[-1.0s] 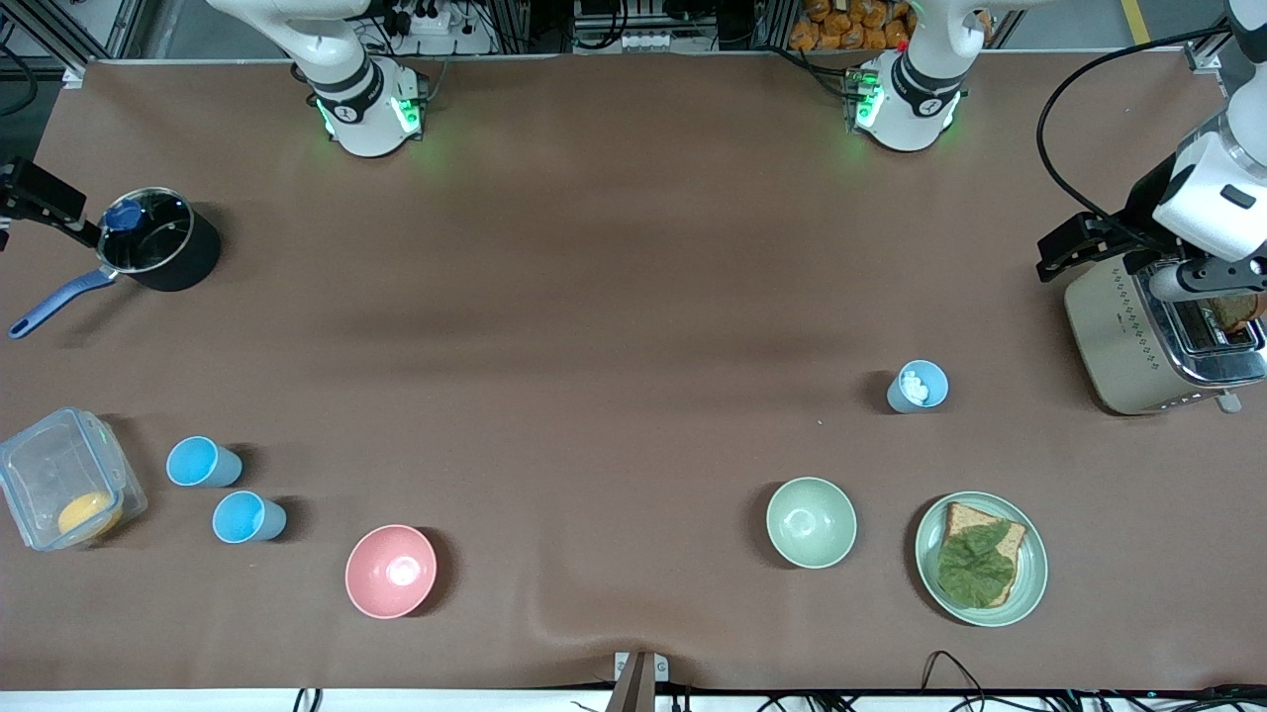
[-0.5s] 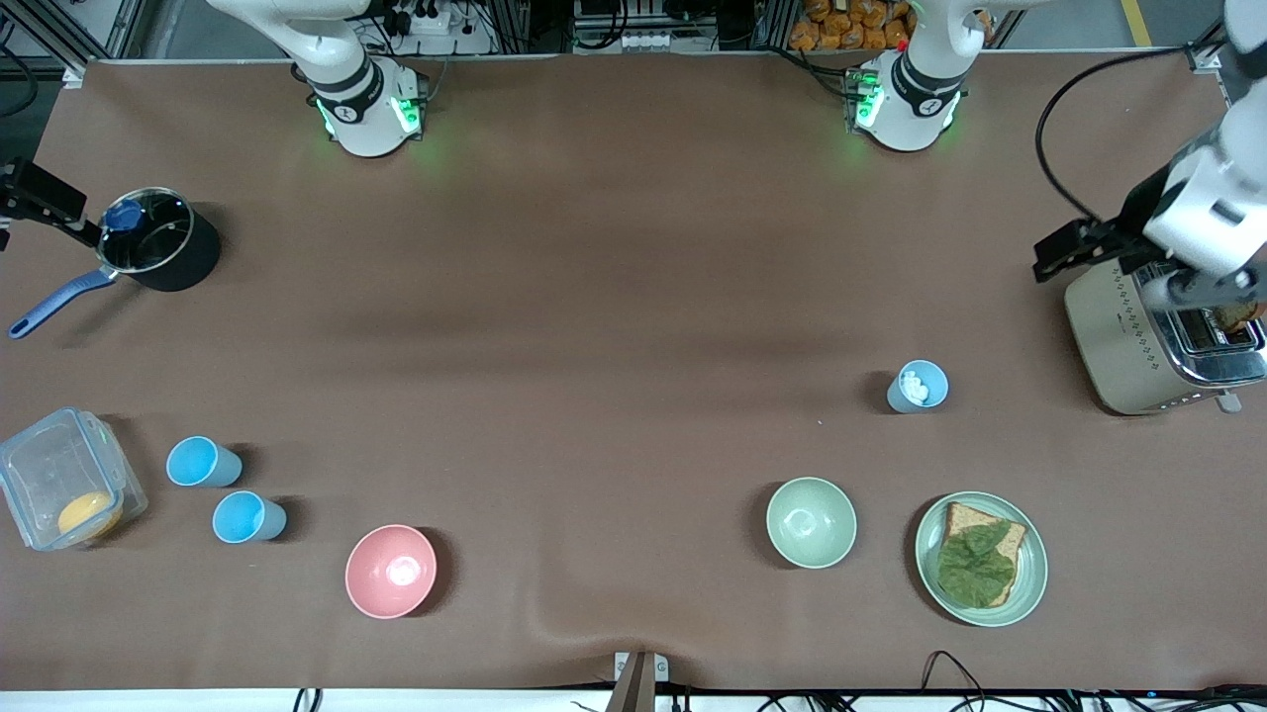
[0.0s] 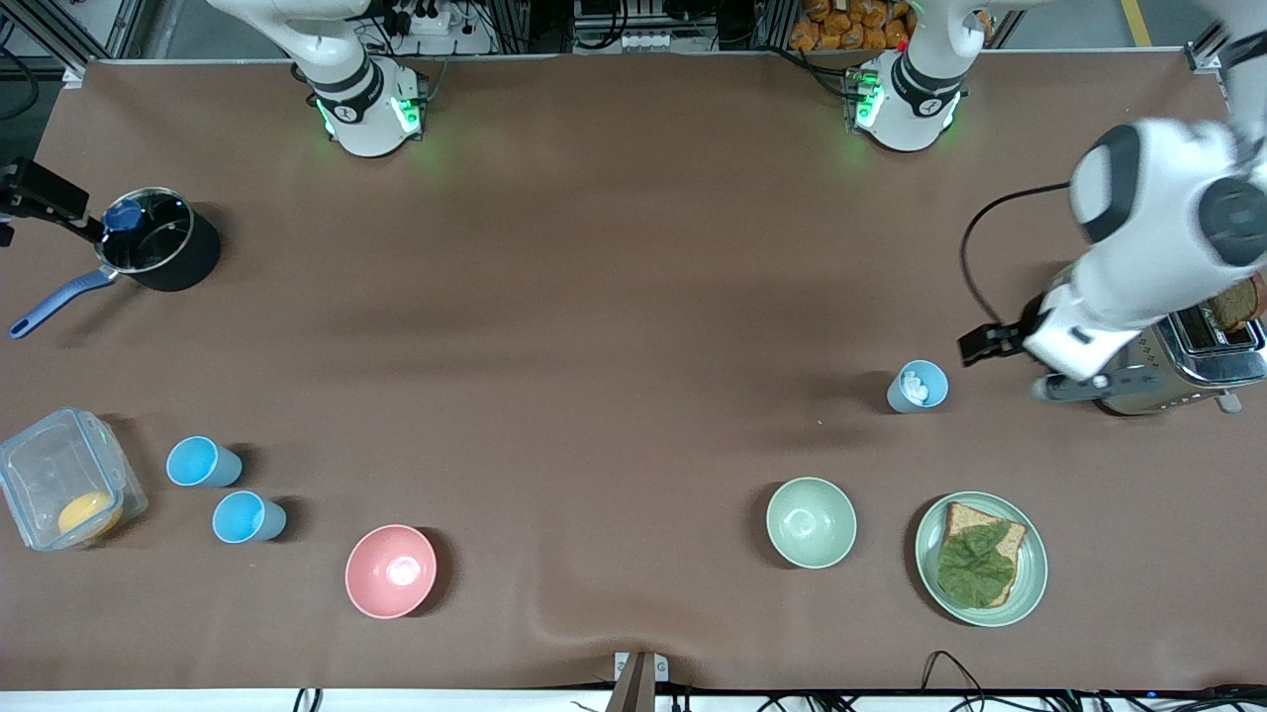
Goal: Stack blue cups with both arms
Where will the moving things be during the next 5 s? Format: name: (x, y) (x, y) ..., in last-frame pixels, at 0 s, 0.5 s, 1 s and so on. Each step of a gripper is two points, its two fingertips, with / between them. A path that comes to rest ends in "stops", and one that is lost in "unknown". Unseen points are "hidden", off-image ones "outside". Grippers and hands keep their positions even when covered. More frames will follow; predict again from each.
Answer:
pale blue cup with white contents: (919, 386) (919, 386) (919, 386) (919, 386) (873, 386) (732, 357) (621, 334) stops
bright blue cup: (202, 463) (202, 463) (202, 463) (202, 463) (202, 463) (206, 465) (208, 467) (210, 465) (241, 446) (369, 397) (525, 345)
robot's left gripper: (968, 361)/(1031, 354) (926, 367)/(981, 362) (919, 376)/(969, 370) (929, 380)/(944, 379) (904, 388)/(905, 388) (743, 353)/(744, 353) (642, 328)/(643, 328) (618, 332)/(646, 327) (673, 343)/(732, 323) (849, 361)/(917, 337) (1007, 361)/(1084, 344)
robot's right gripper: (17, 240)/(101, 237) (105, 252)/(166, 246) (151, 298)/(204, 292) (200, 403)/(257, 393) (194, 431)/(255, 416) (195, 447)/(253, 433) (191, 458)/(241, 442) (216, 450)/(223, 448) (240, 431)/(242, 430) (370, 386)/(372, 386) (546, 313)/(549, 312)

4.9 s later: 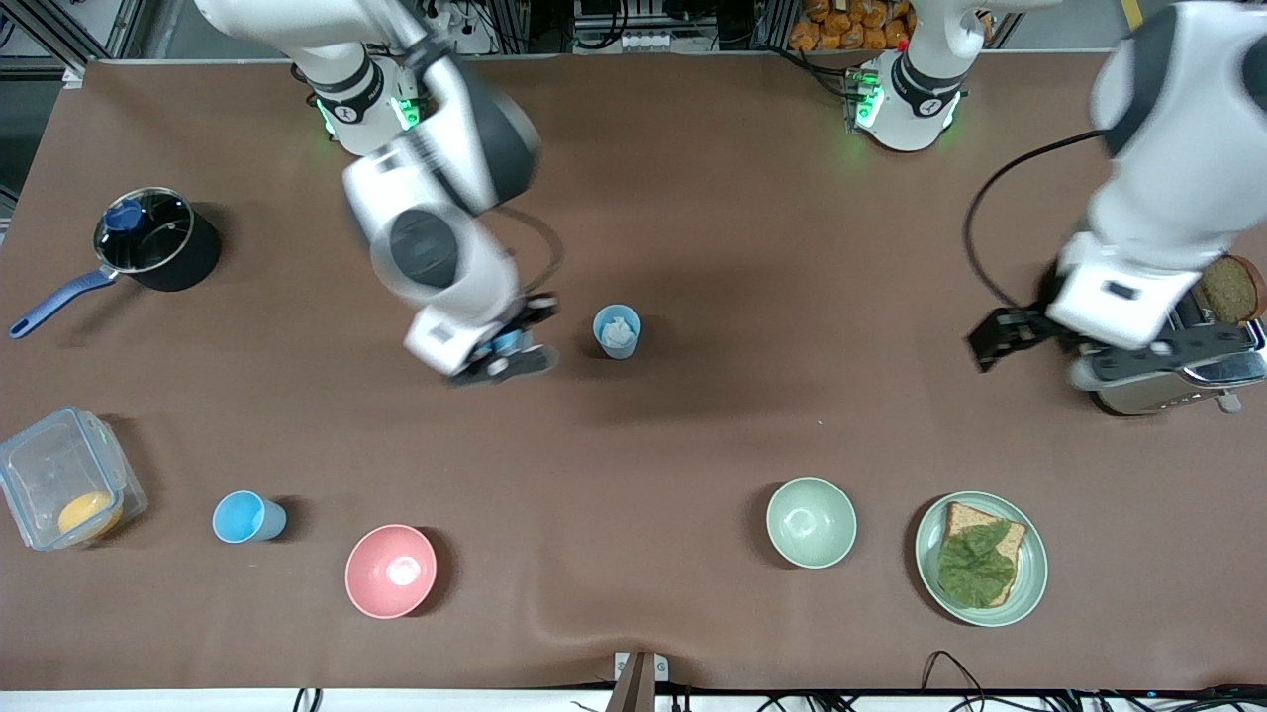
bright blue cup: (513, 348) (566, 335) (600, 327) (618, 322) stops
robot's left gripper: (978, 367)/(1054, 348) (1030, 343)/(1109, 325) (1035, 341)/(1115, 323) (1043, 338)/(1123, 320) (1044, 333)/(1124, 314) (1040, 332)/(1118, 314) (1041, 332)/(1118, 313) (1040, 332)/(1117, 313) (1046, 331)/(1125, 315) (1060, 332)/(1140, 316) (1060, 332)/(1140, 316)
robot's right gripper: (512, 327)/(514, 327) (573, 319)/(575, 319) (604, 308)/(605, 308) (620, 310)/(621, 310) (629, 317)/(631, 317) (603, 319)/(641, 328) (434, 365)/(497, 367) (261, 363)/(326, 353) (132, 295)/(206, 280) (123, 259)/(203, 251) (115, 245)/(196, 237)

